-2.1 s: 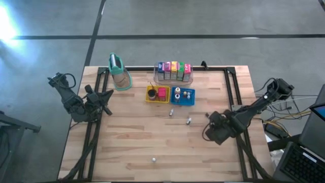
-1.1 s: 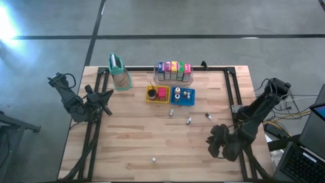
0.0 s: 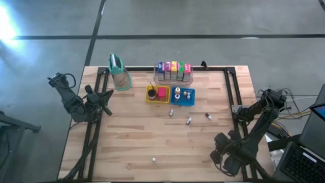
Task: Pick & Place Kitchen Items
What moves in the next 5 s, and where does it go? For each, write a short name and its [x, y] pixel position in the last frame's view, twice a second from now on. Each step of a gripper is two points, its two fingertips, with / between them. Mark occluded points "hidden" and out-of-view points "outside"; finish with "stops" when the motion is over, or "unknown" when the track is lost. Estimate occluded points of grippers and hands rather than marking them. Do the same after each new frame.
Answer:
robot's left gripper: [114, 91]/[115, 92] [114, 92]/[115, 92] [114, 91]/[115, 92] [114, 91]/[115, 92] [114, 91]/[115, 92] [114, 92]/[115, 92] [122, 103]/[123, 106] [133, 133]/[132, 138] [140, 147]/[139, 152] [147, 157]/[145, 162] [152, 156]/[150, 165]
robot's right gripper: [215, 144]/[215, 144] [212, 140]/[213, 139] [211, 140]/[213, 138] [209, 140]/[212, 137] [209, 140]/[212, 137] [208, 138]/[210, 137] [207, 136]/[208, 135] stops

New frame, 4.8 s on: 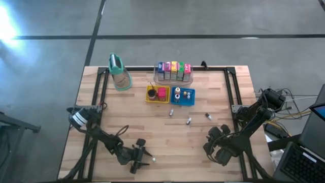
small white-capped bottle: [154, 160] [154, 160] [154, 160] [154, 159] [157, 152] [162, 143] [163, 141] [165, 140] [166, 140] [167, 140] hidden
robot's left gripper: [151, 158]/[149, 166] [154, 156]/[152, 165] [156, 159]/[154, 165] [155, 160]/[154, 164] [159, 153]/[159, 157] [165, 139]/[165, 143] [167, 141]/[166, 144] [167, 139]/[167, 143] stops
robot's right gripper: [206, 137]/[208, 135] [206, 137]/[208, 135] [206, 138]/[208, 135] [200, 140]/[202, 137] [178, 147]/[179, 144] [174, 145]/[174, 139] [171, 142]/[171, 137] [166, 145]/[167, 138] [166, 143]/[166, 137] stops

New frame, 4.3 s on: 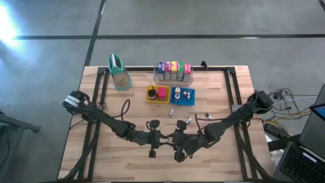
small white-capped bottle: [167, 140] hidden hidden hidden hidden hidden hidden [183, 97] stops
robot's left gripper: [169, 139]/[169, 143] [169, 139]/[169, 143] [169, 138]/[168, 144] [161, 126]/[162, 135] [155, 122]/[156, 131] stops
robot's right gripper: [166, 143]/[166, 137] [166, 141]/[166, 139] [168, 139]/[168, 138] [173, 137]/[173, 135] [177, 125]/[178, 124] [179, 110]/[180, 109] [181, 99]/[182, 98] [182, 97]/[183, 96] stops

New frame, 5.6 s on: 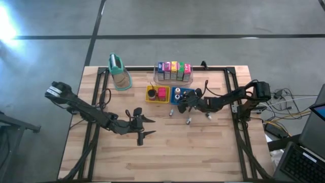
robot's right gripper: [180, 97]/[182, 95] [180, 96]/[182, 95] [182, 97]/[183, 95] [186, 106]/[186, 105] [190, 117]/[190, 117] [200, 126]/[200, 126] [213, 125]/[214, 124] [212, 130]/[215, 127] [214, 125]/[218, 121] stops

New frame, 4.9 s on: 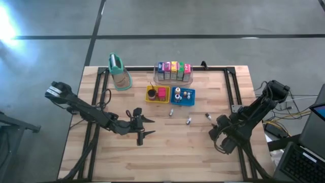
small dark bottle with white label: [208, 116] [208, 116] [208, 116] [208, 116] [208, 116] [207, 116] [206, 115] [207, 109] [209, 110] [205, 111] hidden
robot's right gripper: [212, 124]/[216, 121] [210, 124]/[214, 121] [209, 123]/[214, 120] [207, 122]/[212, 119] [207, 122]/[211, 119] [208, 120]/[210, 118] [208, 119]/[208, 118] [207, 121]/[207, 121] [213, 115]/[214, 114] [206, 111]/[210, 109] [200, 107]/[207, 105]

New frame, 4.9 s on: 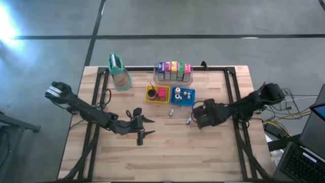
robot's left gripper: [155, 121]/[156, 130] [155, 121]/[156, 130] [155, 121]/[156, 130] [155, 121]/[156, 130] [155, 121]/[156, 130] [155, 121]/[156, 130] [155, 121]/[156, 130] [155, 121]/[156, 130] [155, 128]/[155, 136] [155, 131]/[154, 139] [162, 138]/[158, 148]
robot's right gripper: [200, 106]/[207, 105] [203, 108]/[210, 108] [201, 112]/[208, 111] [201, 115]/[207, 115] [202, 112]/[207, 112] [204, 112]/[206, 112] [211, 116]/[213, 115] [208, 123]/[209, 122] [199, 133]/[200, 132] [191, 148]/[191, 145] [179, 147]/[179, 145]

